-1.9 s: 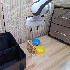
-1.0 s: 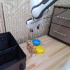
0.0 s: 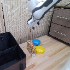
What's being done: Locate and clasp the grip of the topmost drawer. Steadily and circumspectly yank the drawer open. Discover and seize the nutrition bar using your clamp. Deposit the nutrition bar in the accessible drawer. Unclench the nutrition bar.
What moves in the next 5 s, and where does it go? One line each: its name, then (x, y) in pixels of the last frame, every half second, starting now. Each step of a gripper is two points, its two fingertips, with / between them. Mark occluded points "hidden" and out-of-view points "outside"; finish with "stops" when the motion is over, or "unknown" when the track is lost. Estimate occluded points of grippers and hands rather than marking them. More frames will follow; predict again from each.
gripper: (38, 25)/(34, 29) (38, 21)/(34, 26) (39, 20)/(35, 25) (41, 19)/(38, 25) (45, 16)/(42, 23) (49, 16)/(46, 22) (54, 15)/(52, 22) (59, 15)/(58, 22) (68, 14)/(66, 20) (69, 16)/(68, 21) (69, 18)/(69, 19)

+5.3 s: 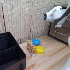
brown fabric drawer with metal handle: (62, 18) (60, 19) (59, 20) stops
gripper: (67, 18)/(67, 20) (61, 20)/(61, 21) (59, 21)/(59, 22) (59, 21)/(58, 23) (58, 21)/(57, 26) (55, 20)/(54, 26) (55, 18)/(54, 25) (58, 16)/(56, 24) (57, 18)/(54, 25) (55, 21)/(51, 27) (53, 25)/(48, 30)

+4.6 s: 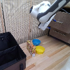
yellow and red nutrition bar box: (31, 48) (31, 48) (31, 48) (31, 48) (31, 48) (31, 48) (31, 48) (31, 48) (31, 48) (30, 48) (29, 41)
gripper: (55, 22)/(51, 28) (52, 25)/(47, 30) (48, 28)/(42, 32) (44, 31)/(37, 33) (38, 34)/(32, 35) (36, 38)/(29, 40) (36, 42)/(29, 44) (34, 44)/(28, 46) (32, 45)/(28, 46) (31, 45)/(29, 46) (29, 39)/(28, 40)

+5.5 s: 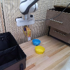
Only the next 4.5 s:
yellow and red nutrition bar box: (27, 32) (28, 22) (34, 11) (42, 5) (50, 2) (57, 0) (65, 0) (69, 0) (69, 0) (67, 1)
gripper: (27, 30)/(26, 30) (27, 20)/(25, 20) (35, 6)/(32, 7) outside outside outside outside outside outside outside

